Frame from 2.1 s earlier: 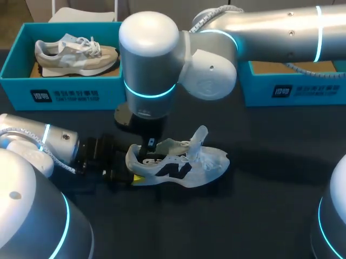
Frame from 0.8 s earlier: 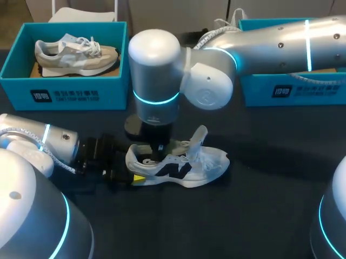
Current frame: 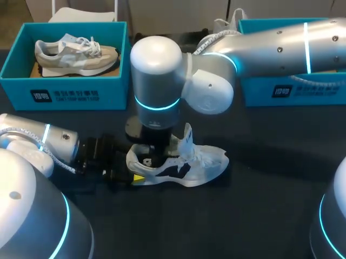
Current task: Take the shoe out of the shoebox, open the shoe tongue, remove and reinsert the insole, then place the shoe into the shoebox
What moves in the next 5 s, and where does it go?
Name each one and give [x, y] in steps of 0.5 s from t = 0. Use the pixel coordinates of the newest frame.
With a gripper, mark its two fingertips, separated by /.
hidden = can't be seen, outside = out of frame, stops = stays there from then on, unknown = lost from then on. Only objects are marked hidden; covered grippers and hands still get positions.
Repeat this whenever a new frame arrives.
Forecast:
black insole with white logo: [178, 165] [178, 166] [178, 166] [178, 166] [178, 162] [176, 156] [169, 151] [164, 149] stops
robot's right gripper: [158, 169]/[161, 153] [159, 173]/[161, 162] [159, 171]/[160, 167] [162, 168]/[163, 166] [166, 159]/[166, 158] [165, 150]/[166, 149] [150, 143]/[151, 142] [141, 144]/[142, 143] [141, 149]/[145, 139] [150, 150]/[155, 129] [146, 150]/[153, 131]

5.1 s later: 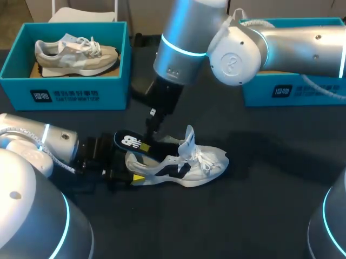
black insole with white logo: [162, 151] [162, 151] [162, 151] [162, 151] [162, 151] [162, 151] [162, 151] [162, 151] [161, 149] [158, 144] [155, 139]
robot's right gripper: [144, 150]/[153, 132] [149, 144]/[157, 134] [148, 137]/[152, 129] [144, 141]/[145, 136] [147, 140]/[145, 138] [145, 146]/[142, 145] [144, 152]/[142, 151] [146, 150]/[144, 149] [145, 147]/[143, 147] [142, 148]/[142, 148] [134, 131]/[134, 131]

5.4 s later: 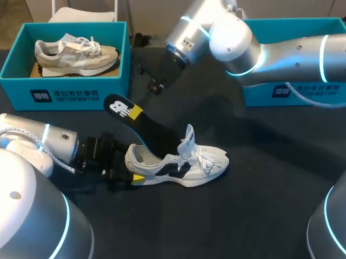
black insole with white logo: [152, 134] [151, 112] [154, 91] [165, 82] [164, 77] [166, 60] [167, 43] [169, 51] [172, 59] [175, 66] [184, 67]
robot's right gripper: [131, 117]/[131, 117] [130, 96]/[130, 95] [136, 72]/[136, 72] [149, 64]/[150, 64] [148, 57]/[149, 56] [152, 37]/[153, 37] [156, 14]/[157, 14] [161, 18]/[161, 18] [164, 28]/[164, 28] [169, 37]/[169, 37] [173, 34]/[173, 34]

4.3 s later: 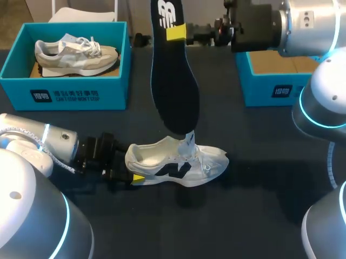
black insole with white logo: [174, 66] [176, 67] [194, 68] [206, 76] [212, 85] [215, 92] stops
robot's left gripper: [144, 157]/[144, 178] [144, 157]/[144, 178] [144, 157]/[144, 178] [144, 157]/[144, 178] [144, 157]/[144, 178] [144, 157]/[144, 178] [144, 157]/[143, 178] [140, 156]/[139, 178] [135, 152]/[131, 175] [129, 150]/[123, 173] [124, 147]/[118, 171]
robot's right gripper: [167, 36]/[167, 36] [169, 37]/[169, 37] [187, 35]/[187, 35] [206, 42]/[206, 42] [205, 57]/[205, 57] [212, 63]/[212, 63] stops

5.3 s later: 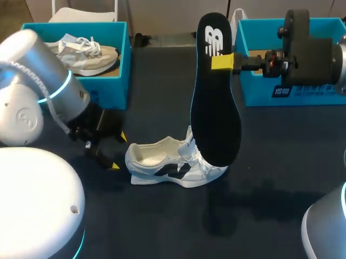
white sneaker with black logo: [176, 162] [176, 162] [176, 162] [176, 162] [176, 162] [176, 162] [176, 162] [175, 162] [172, 158] [166, 152] [160, 149]
robot's left gripper: [123, 144]/[117, 168] [128, 138]/[122, 162] [137, 136]/[131, 160] [141, 136]/[136, 159] [154, 129]/[149, 153] [164, 130]/[162, 151] [172, 137]/[171, 153] [170, 149]/[170, 150] [169, 146]/[168, 146] [166, 137]/[165, 138] [164, 137]/[163, 138]

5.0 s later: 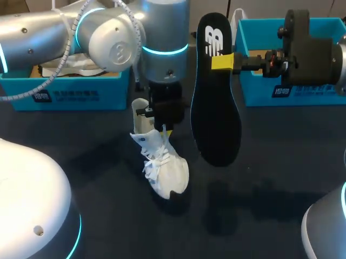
white sneaker with black logo: [160, 149] [159, 152] [175, 154] [175, 166] [174, 170] stops
black insole with white logo: [216, 94] [216, 94] [216, 94] [216, 94] [216, 94] [216, 94] [227, 86] [258, 81] [253, 80] [248, 78] [244, 77]
robot's left gripper: [164, 137]/[163, 138] [165, 140]/[164, 140] [181, 145]/[179, 145] [182, 159]/[180, 159] [191, 159]/[180, 157] [206, 146]/[177, 144] [207, 123]/[176, 124] [198, 101]/[167, 106] [191, 81]/[162, 93] [182, 61]/[160, 80] [163, 56]/[150, 78]
robot's right gripper: [212, 65]/[212, 65] [212, 65]/[212, 65] [212, 65]/[212, 65] [212, 65]/[212, 65] [212, 65]/[212, 65] [212, 65]/[212, 65] [228, 54]/[228, 55] [263, 49]/[263, 50] [270, 49]/[270, 50] [257, 48]/[257, 49] [237, 45]/[237, 46]

